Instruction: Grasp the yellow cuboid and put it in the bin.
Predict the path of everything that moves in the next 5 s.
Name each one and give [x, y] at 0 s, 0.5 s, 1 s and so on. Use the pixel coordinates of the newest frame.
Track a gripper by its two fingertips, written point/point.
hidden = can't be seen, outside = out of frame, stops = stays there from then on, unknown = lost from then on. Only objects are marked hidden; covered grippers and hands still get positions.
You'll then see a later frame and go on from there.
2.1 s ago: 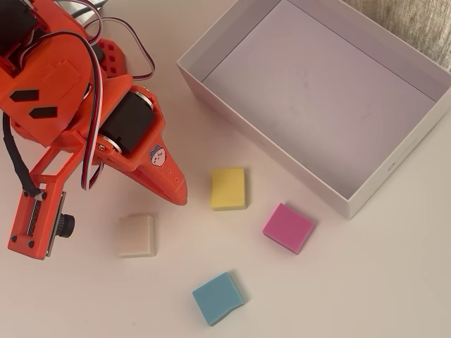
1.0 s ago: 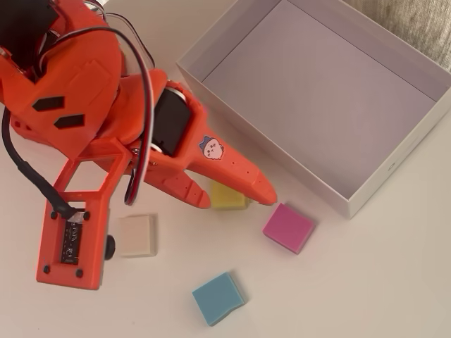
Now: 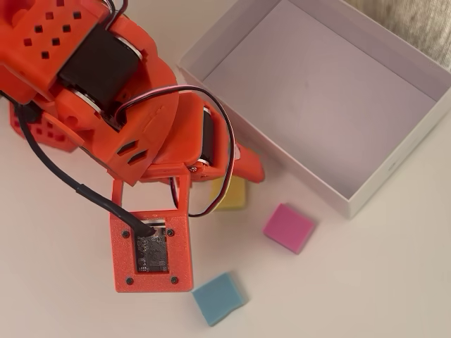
yellow cuboid: [228, 189] [228, 189] [228, 189] [225, 195] [243, 187] [326, 118] hidden hidden hidden [315, 82] [315, 82]
gripper: [190, 183]/[250, 182] [187, 177]/[246, 177] [203, 187]/[255, 186] [202, 193]/[224, 193] [234, 204]/[254, 202] [313, 99]/[333, 84] [270, 86]/[311, 56] [347, 117]/[425, 60] [194, 245]/[225, 252] [153, 218]/[185, 243] [153, 212]/[153, 212]

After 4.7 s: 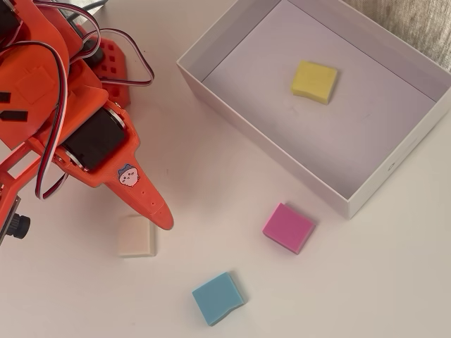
gripper: [153, 216]/[168, 228] [154, 212]/[154, 212] stops

